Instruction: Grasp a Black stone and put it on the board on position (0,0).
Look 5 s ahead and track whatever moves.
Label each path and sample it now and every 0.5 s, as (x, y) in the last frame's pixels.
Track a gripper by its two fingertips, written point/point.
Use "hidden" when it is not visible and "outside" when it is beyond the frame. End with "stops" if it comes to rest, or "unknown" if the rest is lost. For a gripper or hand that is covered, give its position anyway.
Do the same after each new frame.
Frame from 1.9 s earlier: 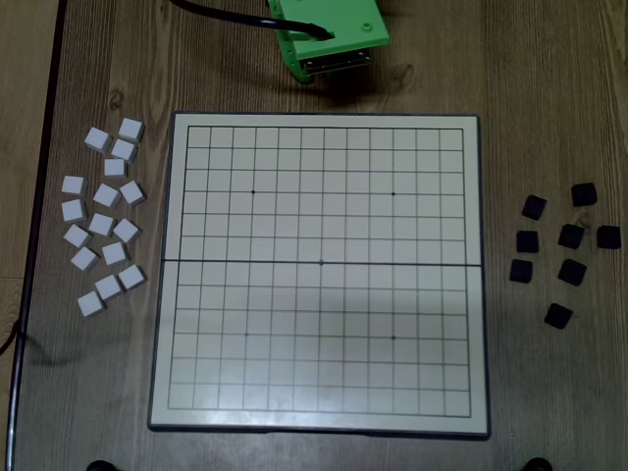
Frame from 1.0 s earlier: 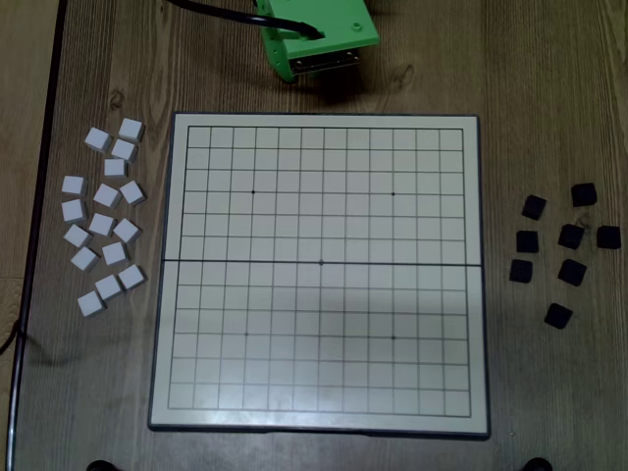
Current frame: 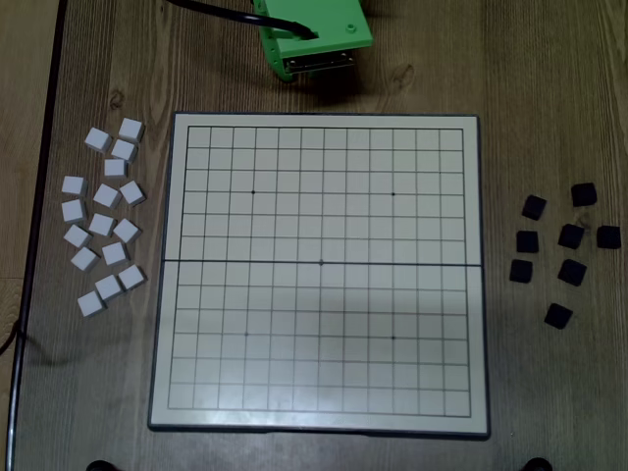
gripper: (323, 70)/(324, 73) (326, 71)/(326, 72) (349, 67)/(349, 69) (390, 56)/(390, 56) (454, 43)/(454, 43) (503, 59)/(503, 59) (513, 101)/(513, 101) (517, 126)/(517, 126) (522, 137)/(522, 137) (530, 137)/(530, 138) (553, 152)/(553, 152)

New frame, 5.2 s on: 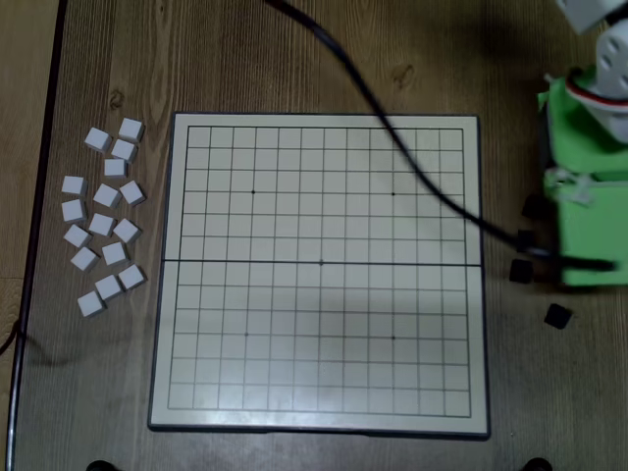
gripper: (559, 152)/(559, 152) (528, 143)/(528, 143) (527, 155)/(526, 159) (533, 158)/(529, 169) (534, 164)/(530, 174) (534, 169)/(531, 180) (531, 166)/(528, 177) (538, 159)/(534, 170) (531, 169)/(525, 181) (526, 170)/(519, 181) (527, 163)/(521, 174)

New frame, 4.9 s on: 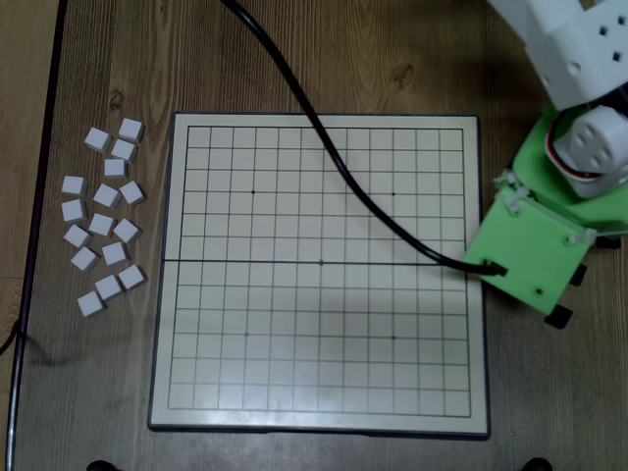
gripper: (527, 160)/(520, 172) (529, 170)/(522, 181) (533, 158)/(533, 158) (506, 107)/(506, 107) (391, 143)/(391, 143) (334, 183)/(334, 183) (333, 206)/(333, 207) (336, 213)/(336, 214) (349, 219)/(349, 219) (345, 217)/(345, 217) (342, 221)/(342, 221)

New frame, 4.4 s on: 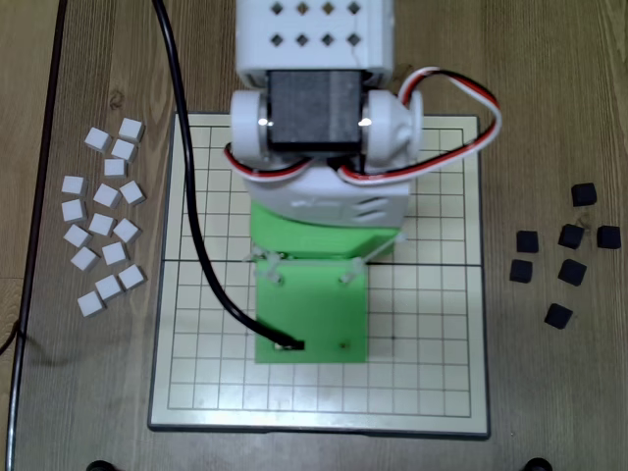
gripper: (346, 218)/(346, 219) (345, 220)/(345, 221) (341, 220)/(341, 220) (341, 220)/(340, 227) (342, 208)/(340, 219) (338, 189)/(337, 199) (346, 162)/(346, 162) (344, 136)/(344, 136) (344, 42)/(344, 42) (351, 69)/(351, 69) (345, 77)/(345, 77)

